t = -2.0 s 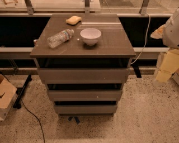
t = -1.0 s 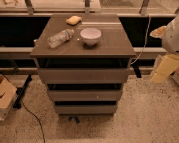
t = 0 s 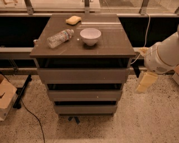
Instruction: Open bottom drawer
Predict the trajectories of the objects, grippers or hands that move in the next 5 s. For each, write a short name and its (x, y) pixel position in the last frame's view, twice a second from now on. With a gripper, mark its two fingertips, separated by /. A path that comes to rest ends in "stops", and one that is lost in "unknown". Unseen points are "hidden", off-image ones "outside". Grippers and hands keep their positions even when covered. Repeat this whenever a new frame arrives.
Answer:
robot gripper with yellow fingers: (138, 50)/(138, 92) (136, 57)/(136, 97) (134, 58)/(135, 97) (127, 66)/(129, 104) (121, 77)/(123, 112) (119, 83)/(118, 116) (117, 87)/(116, 119) (116, 87)/(114, 119) (115, 90)/(112, 120) (115, 92)/(110, 120) (113, 95)/(108, 121)

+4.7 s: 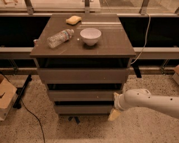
robot gripper with yellow fingers: (114, 93)/(110, 120) (113, 96)/(107, 121) (111, 98)/(105, 122) (111, 101)/(104, 124) (111, 103)/(103, 125) (111, 105)/(102, 125) (110, 105)/(102, 124) (110, 104)/(101, 122) (109, 104)/(101, 121) (109, 103)/(100, 119) (108, 102)/(99, 117)

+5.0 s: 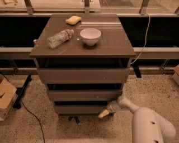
gray drawer: (85, 108) (85, 109) (85, 110) (85, 110) (85, 111) (85, 111) (85, 112) (85, 112) (85, 113) (85, 114) (85, 115)
robot gripper with yellow fingers: (108, 102)/(99, 117) (106, 103)/(100, 113) (104, 105)/(100, 112) (104, 106)/(101, 112) (103, 106)/(101, 113) (103, 106)/(98, 118) (104, 106)/(98, 121) (105, 107)/(98, 122) (104, 110)/(99, 123) (103, 113)/(100, 124) (102, 115)/(101, 125)

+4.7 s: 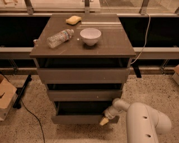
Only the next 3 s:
gray drawer: (85, 114) (85, 115) (85, 116) (85, 117) (85, 117) (85, 118) (85, 120)
robot gripper with yellow fingers: (103, 113)/(100, 124) (102, 115)/(101, 125) (102, 117)/(101, 126) (102, 119)/(101, 127) (102, 118)/(99, 132) (103, 119)/(98, 138) (103, 123)/(98, 140)

